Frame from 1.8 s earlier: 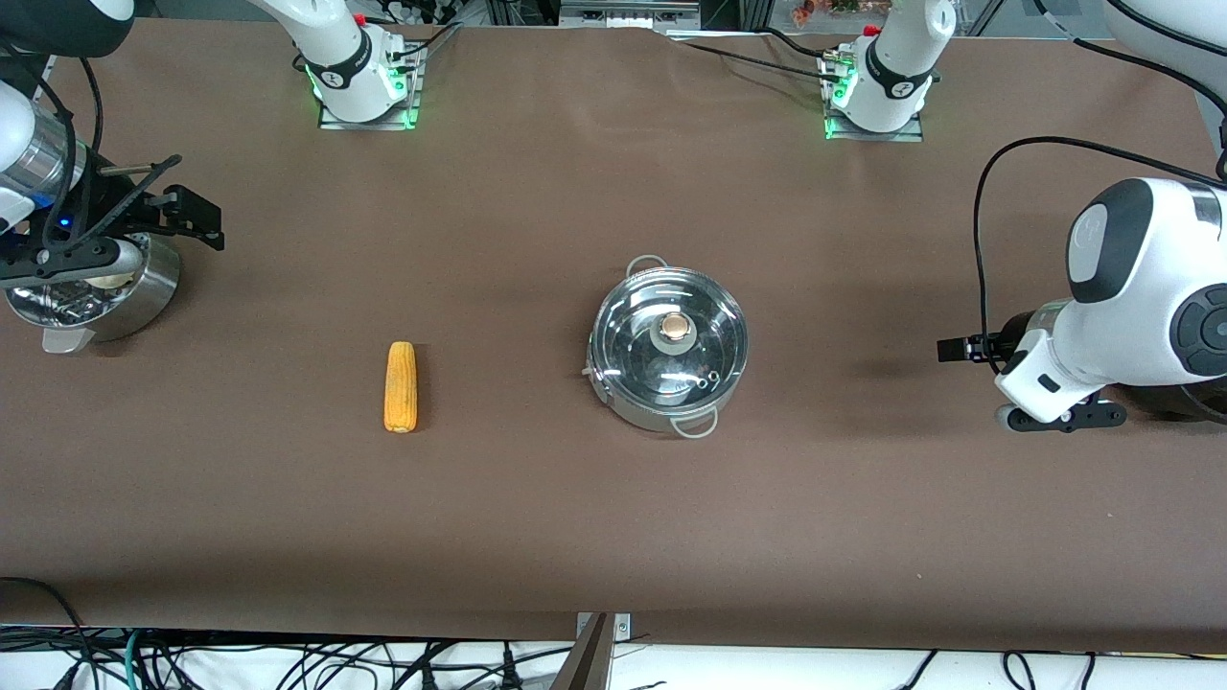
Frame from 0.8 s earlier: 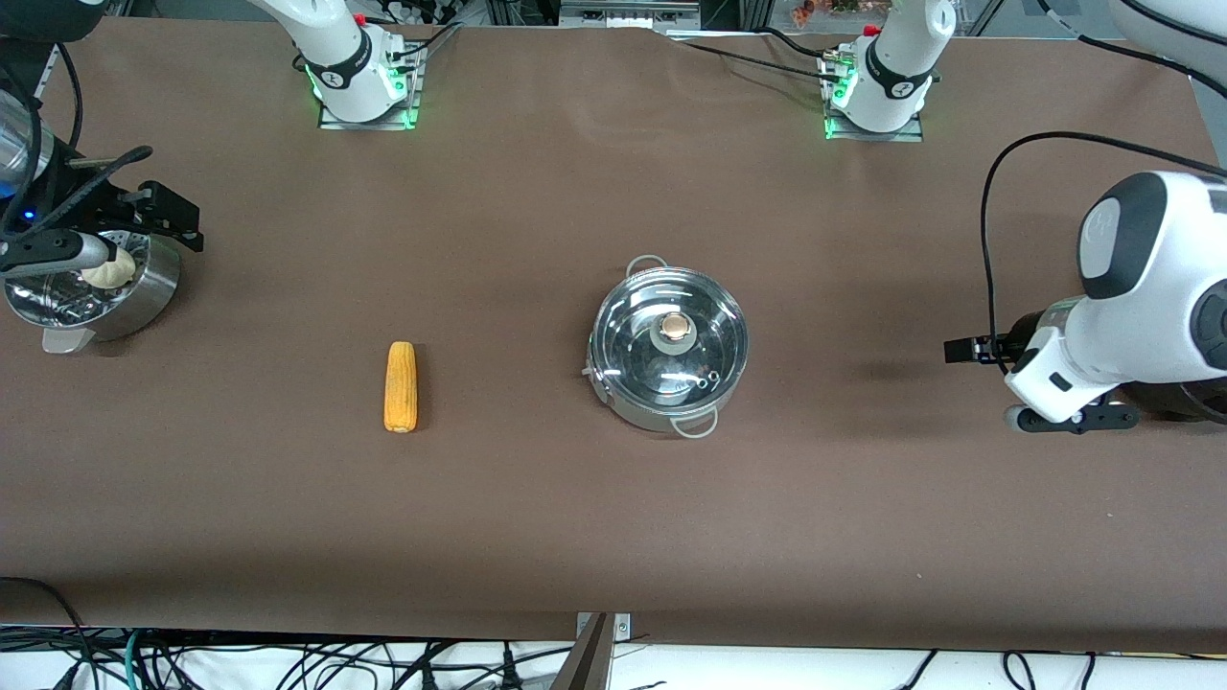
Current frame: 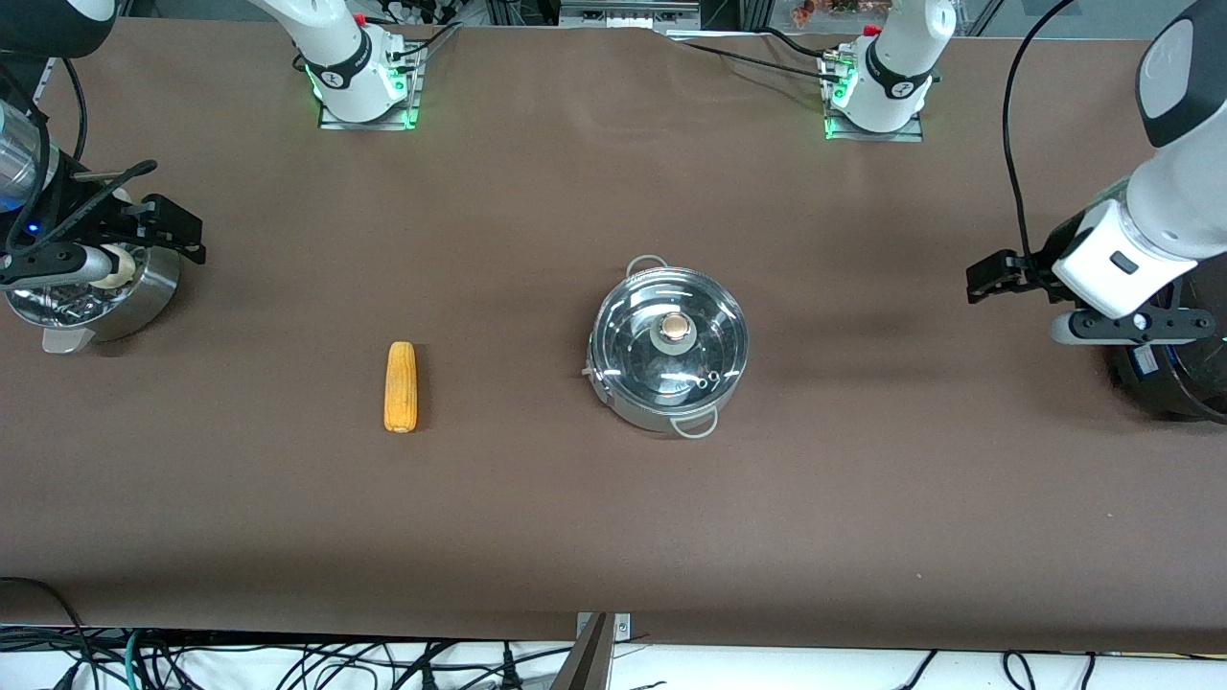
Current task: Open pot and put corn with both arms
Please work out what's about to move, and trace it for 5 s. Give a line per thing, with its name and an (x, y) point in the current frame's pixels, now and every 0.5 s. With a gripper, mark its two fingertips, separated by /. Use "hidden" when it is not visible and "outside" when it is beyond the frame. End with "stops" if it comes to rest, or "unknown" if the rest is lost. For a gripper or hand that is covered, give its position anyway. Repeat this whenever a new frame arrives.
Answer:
robot's left gripper: (973, 296)/(1048, 296) (962, 273)/(1035, 278) (968, 271)/(1041, 276) (967, 270)/(1040, 275) (944, 278)/(1018, 286) (831, 296)/(901, 294) (701, 318)/(765, 308) (650, 330)/(709, 319) (645, 331)/(703, 321) (650, 333)/(699, 324) (659, 333)/(689, 328)

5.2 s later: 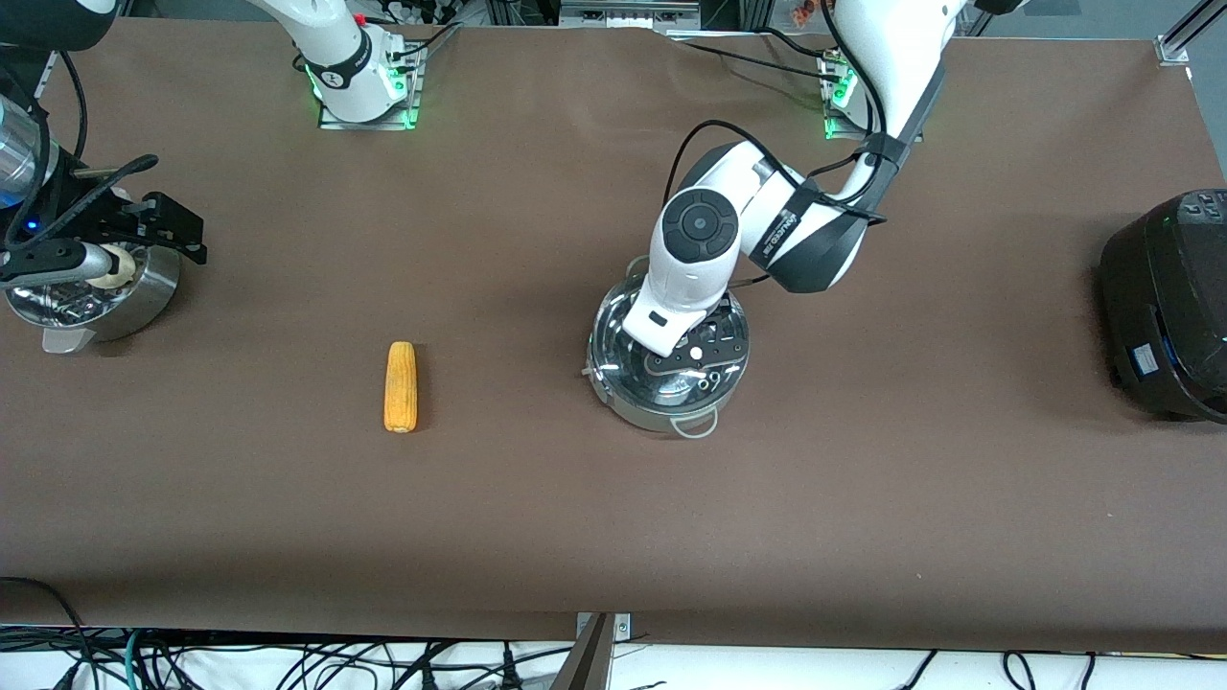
glass pot lid with knob: (669, 337) (722, 332) (853, 350) (918, 357) stops
robot's left gripper: (659, 334)/(689, 328) (700, 319)/(733, 311) (850, 345)/(885, 344) (954, 357)/(987, 359) (931, 353)/(960, 357) (915, 347)/(941, 352) (917, 346)/(944, 351) (915, 344)/(967, 352) (962, 331)/(1022, 339) (999, 293)/(1070, 302) (1020, 272)/(1097, 281)
robot's right gripper: (120, 267)/(200, 258) (120, 267)/(200, 258) (119, 267)/(199, 258) (118, 267)/(198, 258) (118, 267)/(198, 258) (119, 280)/(197, 272) (171, 312)/(242, 304) (264, 358)/(328, 350) (331, 388)/(388, 381) (360, 395)/(412, 388) (375, 393)/(418, 388)

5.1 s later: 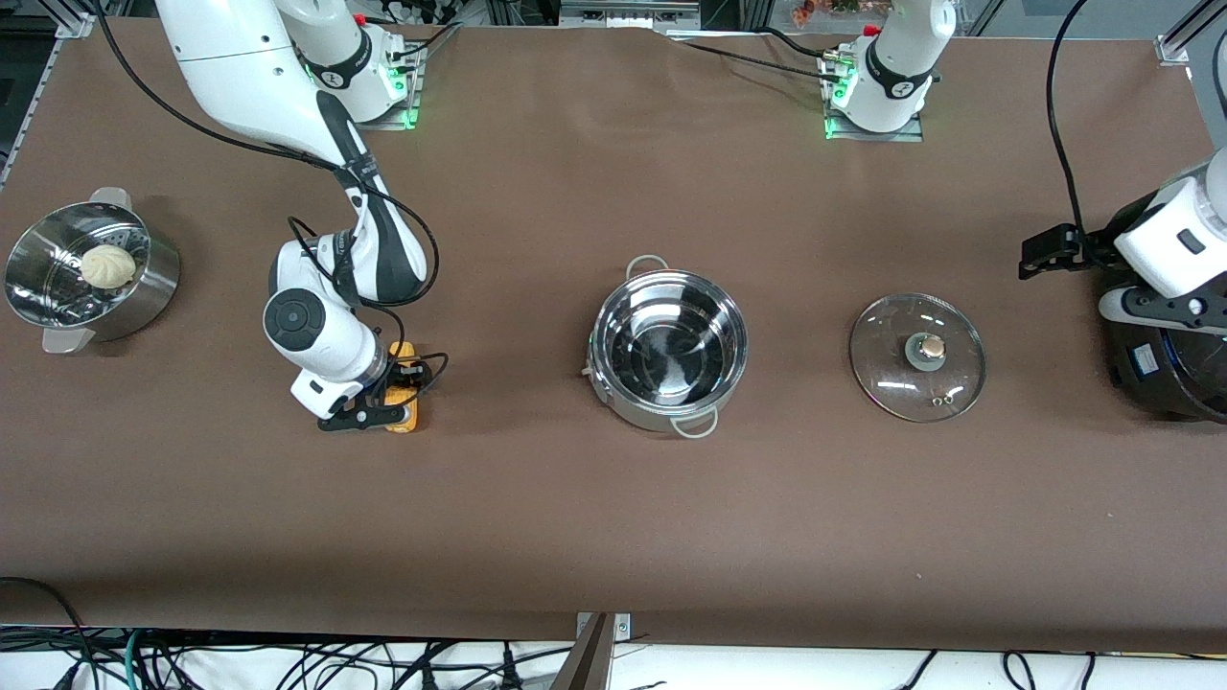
yellow corn cob: (401, 387) (402, 390) (404, 393) (441, 378) (531, 342) (624, 319) (657, 333) (657, 341) (661, 349) stops
robot's left gripper: (1025, 271)/(1102, 280) (1025, 270)/(1105, 275) (1027, 243)/(1105, 246) (1020, 243)/(1098, 246) (1021, 243)/(1099, 246) (1022, 241)/(1099, 244) (1050, 241)/(1126, 240) stops
robot's right gripper: (378, 393)/(419, 388) (386, 392)/(414, 388) (391, 397)/(408, 394) (426, 386)/(445, 383) (526, 338)/(546, 336) (615, 319)/(636, 319) (646, 335)/(666, 336) (645, 340)/(664, 340) (646, 348)/(665, 347) (636, 347)/(677, 347) (600, 364)/(644, 365)

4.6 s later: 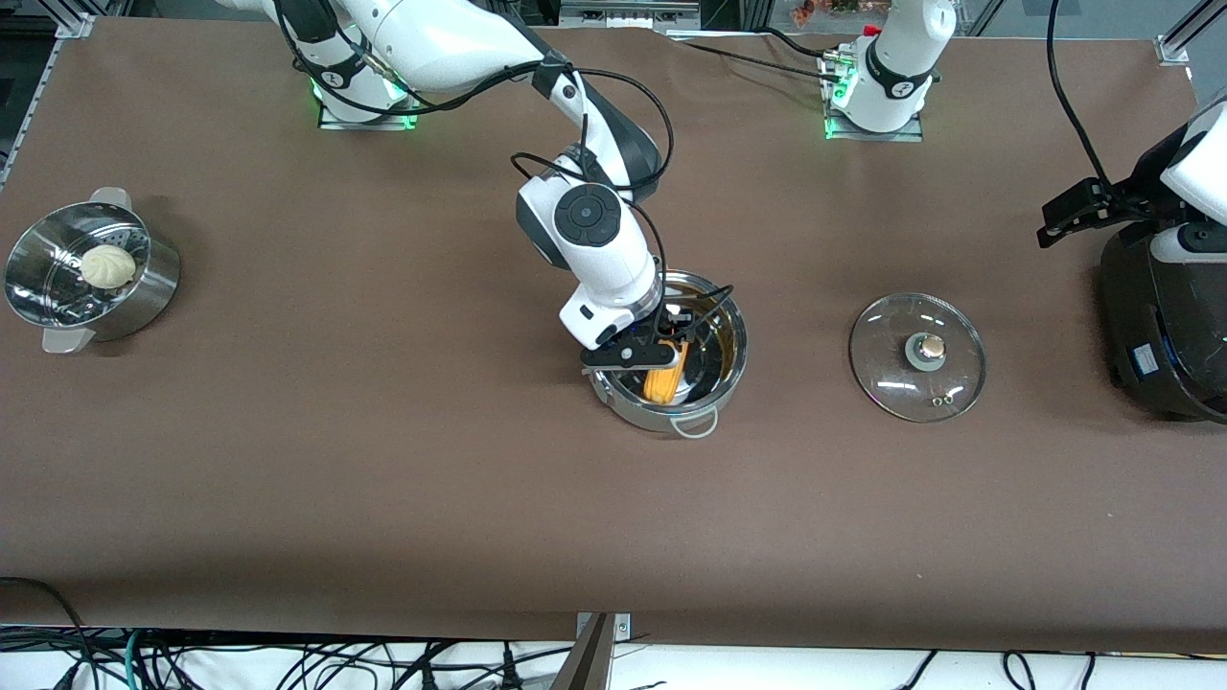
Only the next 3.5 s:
robot's right gripper: (636, 348)/(677, 347) (571, 375)/(620, 375) (474, 390)/(534, 389) (330, 338)/(396, 333) (199, 257)/(268, 250) (169, 242)/(245, 233) (168, 242)/(243, 233) (152, 243)/(228, 235)

